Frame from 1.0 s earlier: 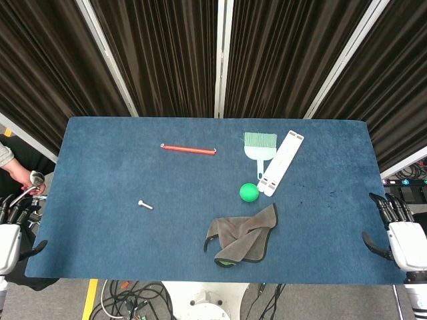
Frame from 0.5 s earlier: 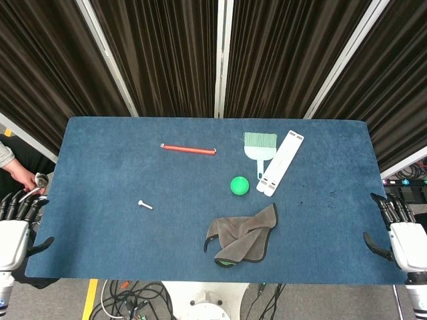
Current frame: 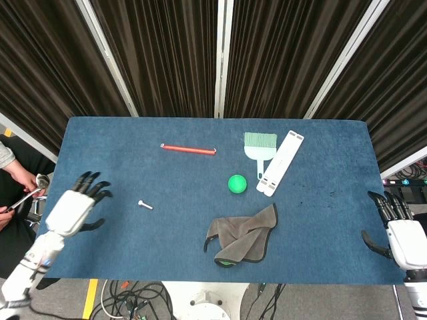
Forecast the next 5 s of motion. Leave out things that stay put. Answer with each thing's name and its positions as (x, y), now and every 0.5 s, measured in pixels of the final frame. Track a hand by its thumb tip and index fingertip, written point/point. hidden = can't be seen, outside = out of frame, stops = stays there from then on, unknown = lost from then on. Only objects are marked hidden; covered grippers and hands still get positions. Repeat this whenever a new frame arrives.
small silver bolt: (145, 205) (145, 205) (145, 205) (145, 205) (146, 204) (151, 203) (151, 201) (147, 199) (147, 195) stops
left robot hand: (104, 219)/(112, 195) (139, 211)/(144, 194) (146, 210)/(154, 185) (149, 208)/(157, 185) (151, 206)/(158, 189) (156, 205)/(159, 199) (155, 203)/(157, 199) (151, 201)/(153, 196) (147, 199)/(150, 193) (144, 196)/(147, 193) (133, 193)/(137, 177)

